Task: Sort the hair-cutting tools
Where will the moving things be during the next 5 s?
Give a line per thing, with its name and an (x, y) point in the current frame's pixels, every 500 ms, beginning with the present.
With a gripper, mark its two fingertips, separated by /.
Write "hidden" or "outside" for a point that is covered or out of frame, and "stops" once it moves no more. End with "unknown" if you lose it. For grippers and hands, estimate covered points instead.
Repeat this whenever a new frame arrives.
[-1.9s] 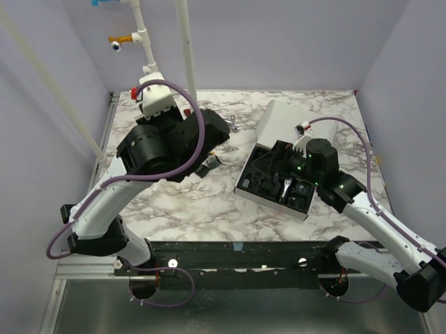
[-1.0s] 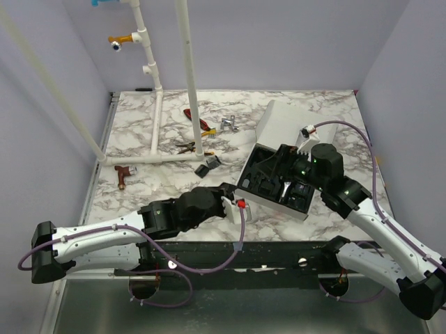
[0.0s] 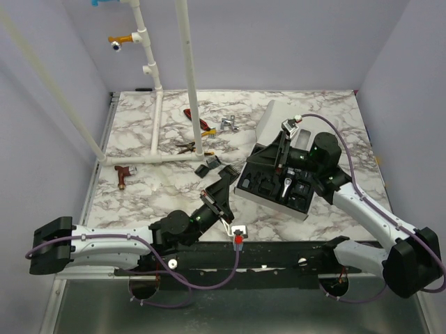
large black comb guard: (230, 173) (233, 173) (236, 172) (236, 172) (236, 172) (237, 170) (242, 159) (252, 151) (259, 166) (262, 171) (265, 172)
robot's left gripper: (230, 177)/(230, 177) (235, 178)/(235, 178) (239, 178)/(239, 178) (239, 178)/(239, 178) (239, 177)/(239, 177) (235, 171)/(243, 180) (192, 152)/(219, 165) (204, 150)/(227, 167) (231, 161)/(237, 170) (242, 173)/(239, 183) (243, 174)/(241, 182)
robot's right gripper: (247, 160)/(248, 166) (245, 162)/(243, 169) (244, 168)/(242, 172) (243, 169)/(242, 171) (244, 170)/(244, 170) (245, 170)/(245, 170) (247, 149)/(247, 149) (256, 154)/(256, 154) (267, 163)/(267, 163) (269, 171)/(269, 171) (269, 173)/(269, 173)

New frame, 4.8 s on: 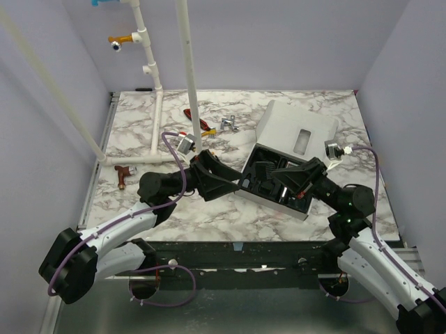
white clipper kit box with black tray: (286, 159) (286, 159) (286, 159) (286, 159) (286, 159) (286, 159) (286, 159) (286, 159) (276, 158) (265, 161) (265, 161)
large black comb guard: (265, 170) (264, 173) (265, 174) (264, 175) (260, 173) (257, 170) (258, 172) (250, 179) (251, 184) (256, 186) (267, 171)
robot's left gripper: (242, 174)/(239, 184) (249, 176)/(246, 183) (256, 174)/(256, 178) (260, 174)/(260, 176) (260, 175)/(260, 175) (251, 171)/(251, 171) (257, 172)/(257, 172) (248, 179)/(248, 179) (248, 186)/(248, 186) (253, 188)/(253, 188) (272, 170)/(272, 170)
robot's right gripper: (271, 171)/(271, 171) (271, 173)/(271, 173) (273, 174)/(273, 174) (272, 175)/(272, 175) (273, 178)/(270, 171) (297, 161)/(310, 172) (312, 172)/(326, 188) (310, 174)/(322, 188) (297, 175)/(307, 182) (292, 171)/(307, 180) (302, 166)/(315, 177)

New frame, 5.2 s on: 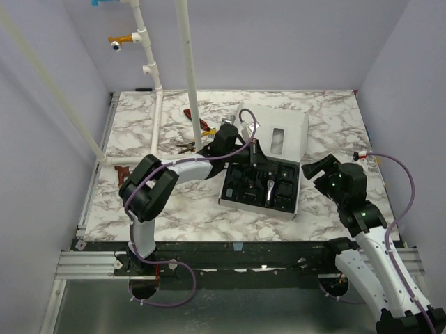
large black comb guard: (270, 166) (277, 169) (280, 169) (282, 169) (282, 170) (285, 171) stops
robot's left gripper: (275, 169)/(275, 169) (281, 170)/(281, 170) (284, 167)/(284, 167) (284, 170)/(284, 170) (285, 172)/(287, 171) (280, 172)/(288, 170) (256, 168)/(266, 167) (226, 185)/(236, 187) (219, 186)/(229, 187) stops
robot's right gripper: (304, 166)/(317, 178) (305, 168)/(317, 181) (305, 170)/(317, 182) (304, 170)/(317, 182) (304, 170)/(317, 182) (303, 170)/(316, 182) (296, 174)/(299, 177) (286, 170)/(287, 171) (283, 171)/(285, 172) (284, 158)/(286, 159) (282, 165)/(283, 166)

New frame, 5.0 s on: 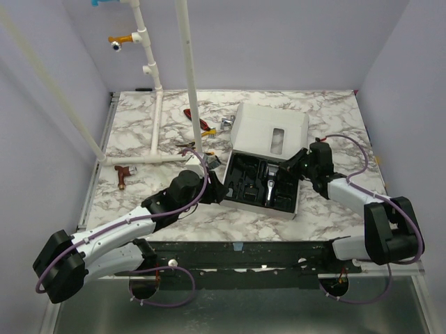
large black comb guard: (286, 171) (286, 171) (286, 172) (285, 172) (286, 173) (288, 172) (291, 169) stops
robot's left gripper: (218, 188)/(228, 189) (217, 187)/(227, 188) (217, 188)/(227, 189) (217, 188)/(227, 189) (217, 188)/(227, 189) (217, 188)/(227, 189) (217, 188)/(226, 189) (215, 186)/(224, 187) (201, 182)/(211, 181) (198, 172)/(207, 169) (204, 163)/(207, 162)
robot's right gripper: (281, 165)/(283, 166) (284, 162)/(285, 163) (284, 170)/(285, 171) (285, 169)/(286, 170) (287, 166)/(287, 167) (287, 167)/(288, 167) (288, 164)/(292, 167) (300, 161)/(306, 166) (298, 168)/(304, 173) (291, 177)/(297, 181) (289, 177)/(295, 180)

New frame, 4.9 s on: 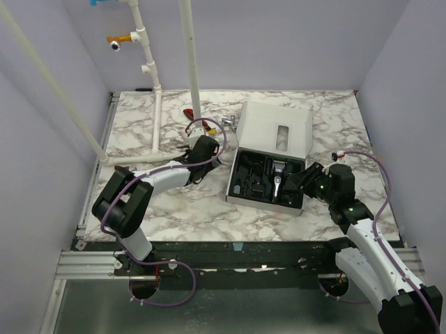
small black comb guard: hidden hidden (210, 195) (208, 207) stops
robot's left gripper: (204, 162)/(207, 162) (202, 170)/(205, 170) (209, 189)/(211, 189) (204, 199)/(213, 199) (210, 170)/(214, 169) (207, 163)/(212, 162) (207, 167)/(212, 166) (209, 168)/(209, 168) (203, 173)/(203, 173) (204, 178)/(204, 178) (209, 173)/(209, 173)
robot's right gripper: (290, 177)/(295, 180) (289, 177)/(294, 181) (289, 177)/(294, 181) (286, 175)/(292, 178) (285, 174)/(290, 177) (283, 174)/(288, 177) (282, 175)/(287, 178) (282, 175)/(287, 177) (282, 175)/(287, 177) (259, 181)/(266, 182) (223, 179)/(234, 175)

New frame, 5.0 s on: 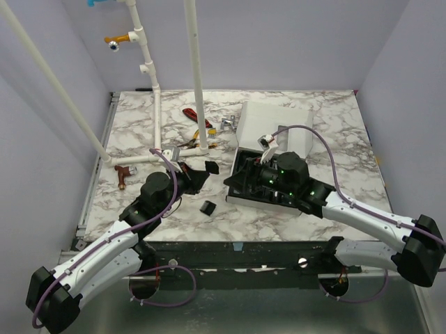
medium black comb guard: (212, 167) (213, 171) (214, 172) (219, 172) (237, 169) (255, 166) (252, 167) (248, 168) (244, 169) stops
robot's left gripper: (209, 172)/(209, 172) (209, 177)/(209, 177) (209, 178)/(209, 178) (199, 175)/(212, 175) (200, 173)/(222, 187) (227, 172)/(242, 187) (245, 181)/(251, 190) (246, 177)/(252, 186) (251, 174)/(253, 177) (251, 172)/(251, 172) (243, 170)/(243, 170)
robot's right gripper: (224, 181)/(235, 177) (211, 167)/(224, 162) (214, 171)/(219, 169) (220, 169)/(222, 168) (248, 156)/(250, 157) (251, 165)/(253, 166) (249, 165)/(251, 166) (245, 164)/(246, 165) (246, 165)/(248, 165) (245, 165)/(247, 166) (242, 159)/(255, 167)

